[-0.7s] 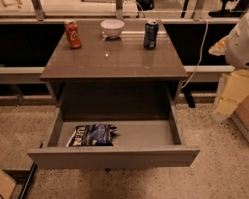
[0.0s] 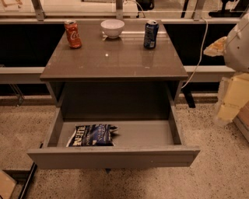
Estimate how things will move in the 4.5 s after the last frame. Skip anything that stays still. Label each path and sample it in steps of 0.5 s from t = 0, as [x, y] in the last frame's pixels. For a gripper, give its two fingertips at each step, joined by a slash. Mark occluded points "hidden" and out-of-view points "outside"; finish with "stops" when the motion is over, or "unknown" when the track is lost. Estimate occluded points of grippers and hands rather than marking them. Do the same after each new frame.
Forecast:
robot gripper: [204, 52]/[220, 123] [198, 53]/[222, 127] [191, 53]/[223, 132] [199, 48]/[231, 125] [221, 37]/[247, 107] outside outside outside outside outside

